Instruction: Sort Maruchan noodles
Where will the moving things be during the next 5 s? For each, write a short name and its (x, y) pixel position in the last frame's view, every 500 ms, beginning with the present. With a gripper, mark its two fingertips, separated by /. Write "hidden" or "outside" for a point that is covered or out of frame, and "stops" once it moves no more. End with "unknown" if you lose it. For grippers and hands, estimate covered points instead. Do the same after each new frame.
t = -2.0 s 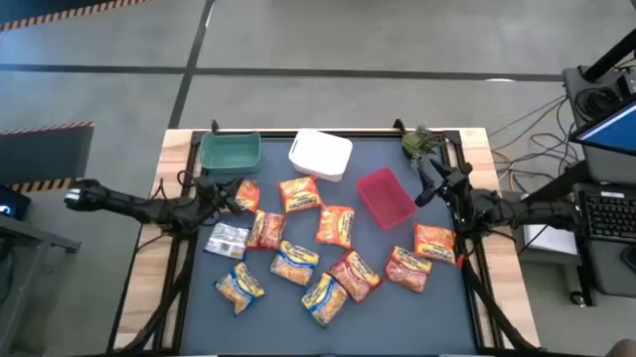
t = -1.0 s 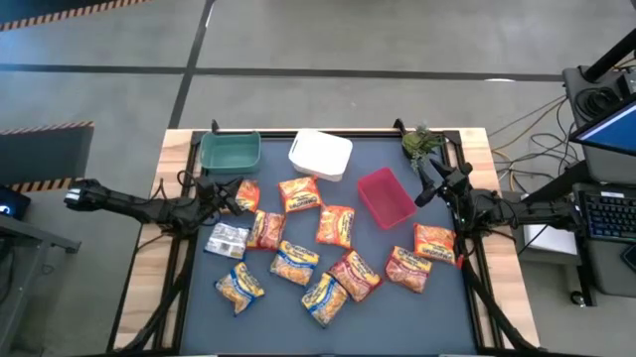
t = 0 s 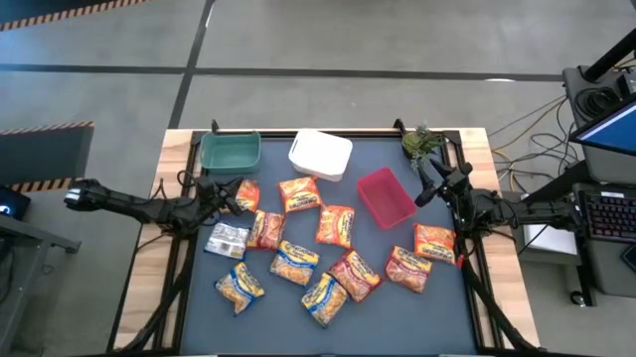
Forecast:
robot's left gripper: (242, 178)/(242, 178) (242, 178)/(242, 178) (242, 175)/(242, 175) (242, 174)/(242, 174) (252, 187)/(252, 187) (263, 198)/(263, 198) (279, 205)/(279, 205) (275, 199)/(275, 199) (274, 197)/(274, 197) (265, 195)/(265, 195) (258, 194)/(258, 194)
robot's right gripper: (414, 170)/(424, 163) (414, 170)/(424, 163) (414, 170)/(424, 163) (414, 170)/(425, 163) (414, 167)/(421, 165) (400, 185)/(402, 182) (383, 185)/(386, 180) (353, 189)/(360, 181) (327, 213)/(335, 205) (325, 221)/(333, 211) (305, 216)/(310, 204)

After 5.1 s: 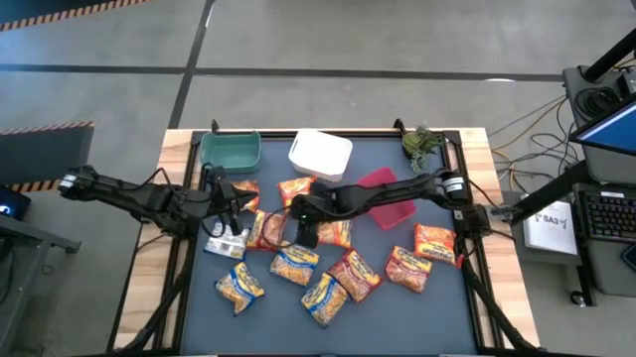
robot's left gripper: (257, 194)/(257, 194) (257, 194)/(257, 194) (258, 194)/(258, 194) (258, 194)/(258, 194) (258, 194)/(258, 194) (258, 220)/(258, 220) (256, 235)/(256, 235) (256, 237)/(256, 237) (257, 237)/(257, 237) stops
robot's right gripper: (296, 224)/(299, 212) (276, 222)/(277, 210) (275, 224)/(276, 213) (275, 220)/(275, 219) (279, 220)/(279, 220) (293, 227)/(293, 227) (290, 234)/(290, 234) (284, 230)/(289, 225) (273, 224)/(283, 216) (272, 222)/(279, 216) (276, 218)/(277, 218)

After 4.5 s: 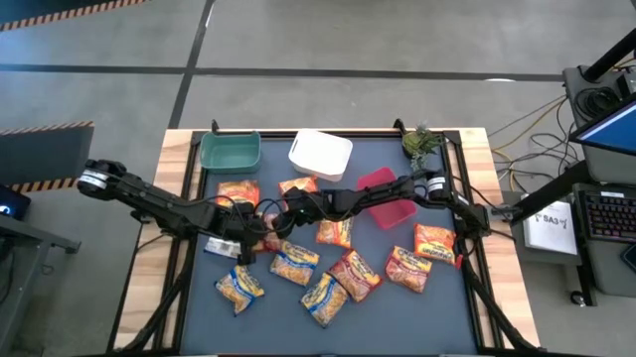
dark red noodle packet: (268, 233) (272, 228) (276, 223) (283, 216) (302, 200) (325, 190) (350, 183) (375, 177) (383, 180) (379, 190) (379, 194)
robot's left gripper: (261, 238)/(261, 238) (262, 238)/(262, 238) (261, 228)/(261, 228) (256, 210)/(256, 210) stops
robot's right gripper: (272, 222)/(279, 216) (276, 218)/(277, 218) (276, 216)/(276, 216) (285, 210)/(285, 210) (305, 195)/(305, 195) (342, 177)/(342, 177) (385, 169)/(385, 169) (394, 171)/(394, 171) (386, 178)/(386, 178) (385, 185)/(385, 185) (383, 192)/(384, 190)

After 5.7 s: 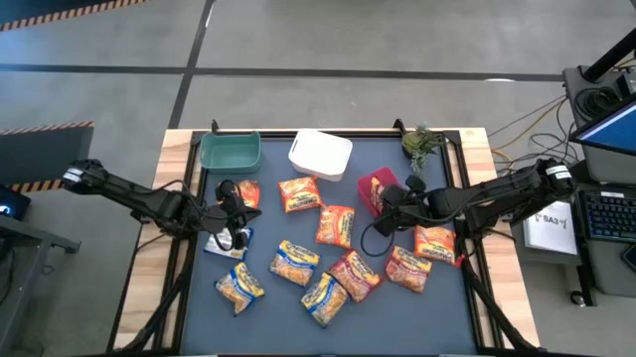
robot's right gripper: (380, 202)/(383, 198) (380, 200)/(380, 200) (378, 204)/(378, 204) (374, 195)/(374, 195) (381, 189)/(381, 189) (384, 183)/(389, 180) (387, 181)/(395, 179) (386, 184)/(393, 182) (389, 183)/(389, 183) (384, 180)/(384, 180) (386, 179)/(390, 176)

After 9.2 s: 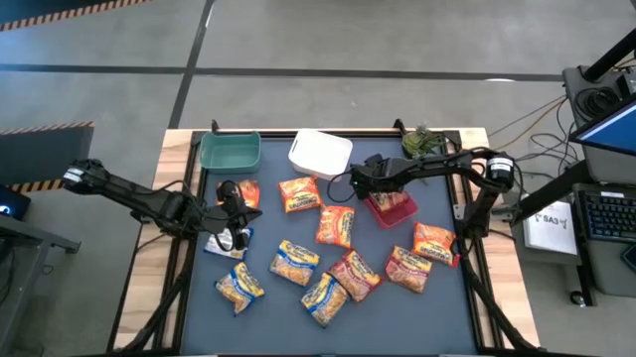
robot's left gripper: (262, 212)/(262, 212) (262, 212)/(262, 212) (262, 212)/(262, 212) (263, 213)/(263, 213) (278, 221)/(278, 221) (291, 216)/(291, 216) (295, 213)/(295, 213) (292, 202)/(294, 211) (291, 203)/(293, 215) (289, 203)/(291, 212) (288, 206)/(288, 209)
robot's right gripper: (377, 181)/(381, 179) (377, 180)/(377, 180) (381, 189)/(381, 189) (361, 200)/(362, 198) (351, 226)/(352, 224) (360, 214)/(360, 213) (360, 196)/(360, 195) (360, 205)/(360, 203) stops

